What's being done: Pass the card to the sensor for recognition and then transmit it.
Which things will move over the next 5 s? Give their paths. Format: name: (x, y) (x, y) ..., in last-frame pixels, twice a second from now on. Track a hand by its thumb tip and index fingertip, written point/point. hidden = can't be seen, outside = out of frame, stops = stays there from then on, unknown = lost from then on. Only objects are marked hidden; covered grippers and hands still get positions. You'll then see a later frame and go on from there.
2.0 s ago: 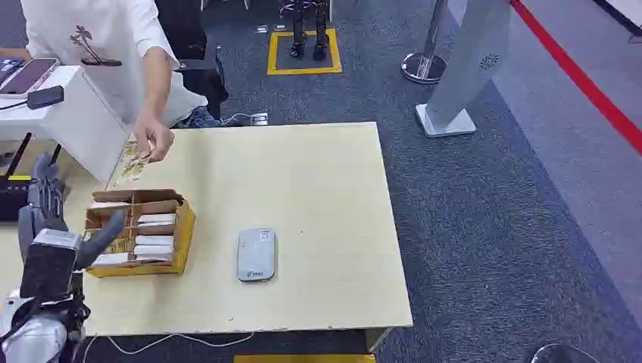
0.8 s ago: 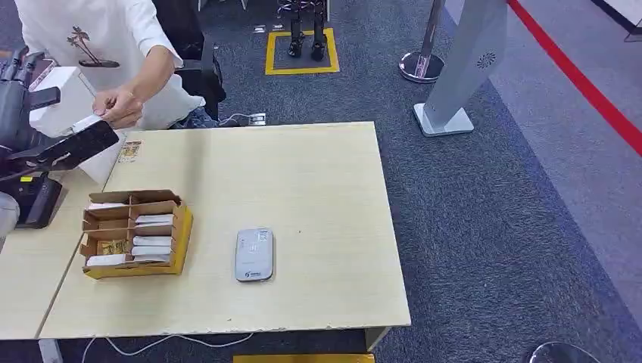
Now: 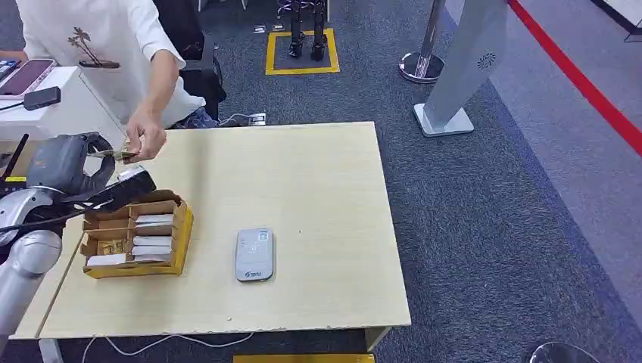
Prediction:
yellow printed card: (115, 154) (120, 159) (147, 175) (205, 201) (236, 222) (250, 241) (254, 249) (240, 253) (195, 230) (129, 188) (76, 155)
robot hand: (110, 157)/(106, 148) (116, 164)/(111, 153) (145, 181)/(140, 170) (202, 206)/(198, 195) (233, 228)/(229, 217) (247, 248)/(244, 237) (249, 257)/(248, 245) (232, 260)/(236, 246) (187, 238)/(192, 223) (122, 201)/(125, 183) (70, 166)/(72, 149)
human hand: (132, 151)/(127, 160) (129, 149)/(131, 165) outside (54, 2)/(44, 0) (50, 14)/(39, 20) (44, 34)/(31, 52) (42, 45)/(29, 71) (41, 44)/(28, 68) (42, 42)/(25, 63) (44, 40)/(21, 56) (100, 96)/(74, 95)

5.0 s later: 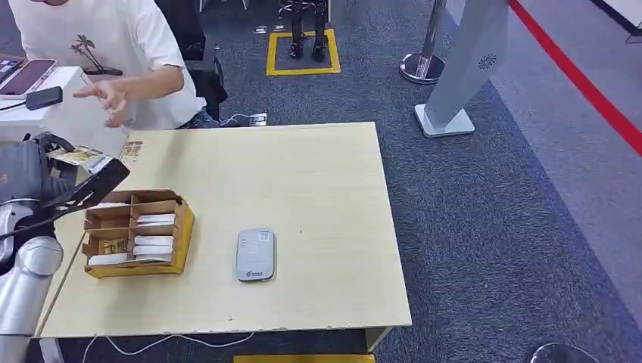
yellow printed card: (76, 155) (75, 131) (90, 120) (111, 122) (124, 142) (127, 153) stops
robot hand: (70, 166)/(72, 149) (67, 141)/(69, 126) (88, 137)/(76, 108) (105, 142)/(81, 92) (126, 175)/(107, 109) (138, 224)/(125, 151) (141, 266)/(132, 193) (134, 284)/(127, 214) (128, 281)/(117, 213) (132, 274)/(121, 207) (136, 274)/(127, 207)
human hand: (100, 96)/(74, 95) (90, 117)/(94, 122) (102, 117)/(109, 123) (121, 116)/(126, 123) (127, 133)/(130, 141) (125, 143)/(126, 152) (122, 143)/(124, 152) (123, 147)/(129, 159) (124, 146)/(126, 158) (124, 146)/(121, 160) (113, 129)/(110, 143)

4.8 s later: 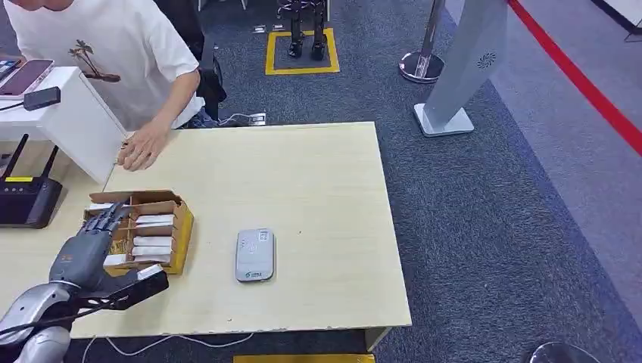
robot hand: (137, 272)/(128, 205) (134, 276)/(125, 211) (129, 280)/(120, 216) (126, 283)/(116, 219) (130, 283)/(121, 221) (139, 283)/(132, 221) (148, 284)/(143, 221) (144, 280)/(139, 219) (134, 276)/(128, 215) (133, 272)/(129, 221) (129, 257)/(131, 245)
human hand: (122, 146)/(118, 162) (98, 102)/(98, 113) (63, 65)/(60, 78) (34, 50)/(21, 70) (32, 46)/(19, 64) (27, 39)/(16, 52) (22, 31)/(12, 40) (19, 26)/(6, 22) (16, 23)/(0, 4) (14, 18)/(3, 2) (26, 42)/(17, 25)

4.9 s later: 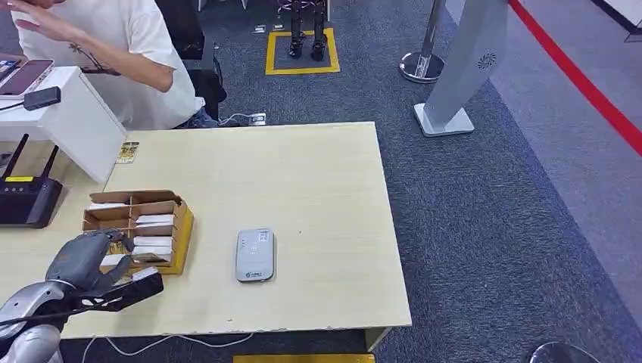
yellow printed card: (147, 267) (148, 285) (149, 304) (149, 323) (152, 308) (154, 247) (143, 261) (149, 259) stops
robot hand: (129, 258)/(130, 245) (128, 257)/(131, 246) (127, 256)/(132, 248) (125, 255)/(132, 250) (128, 253)/(134, 250) (129, 253)/(135, 250) (127, 252)/(133, 250) (135, 262)/(131, 215) (137, 267)/(130, 202) (136, 279)/(132, 214) (138, 287)/(136, 222)
human hand: (16, 22)/(6, 3) (65, 121)/(59, 114) (114, 219)/(112, 226) (164, 318)/(166, 337) (164, 305)/(162, 314) (174, 243)/(167, 253) (151, 261)/(162, 265) (166, 183)/(168, 193) (117, 96)/(115, 105) (56, 49)/(48, 62) (40, 44)/(30, 61)

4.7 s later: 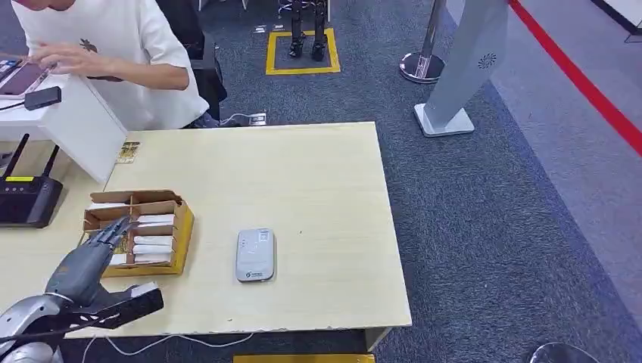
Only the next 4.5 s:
yellow printed card: (151, 259) (151, 259) (151, 259) (151, 259) (141, 265) (134, 265) (72, 173) (40, 119) (65, 116) (103, 121)
robot hand: (135, 288)/(133, 223) (139, 286)/(137, 222) (143, 284)/(141, 222) (144, 284)/(142, 222) (142, 269)/(140, 244) (138, 261)/(135, 250) (72, 167)/(69, 157) (39, 117)/(34, 105) (62, 121)/(60, 101) (95, 133)/(100, 105)
human hand: (39, 43)/(29, 60) (41, 44)/(30, 62) (42, 46)/(31, 64) (43, 46)/(31, 64) (43, 44)/(30, 61) (45, 43)/(29, 58) (44, 44)/(29, 53) (52, 68)/(70, 88) (82, 89)/(100, 106) (117, 107)/(125, 118)

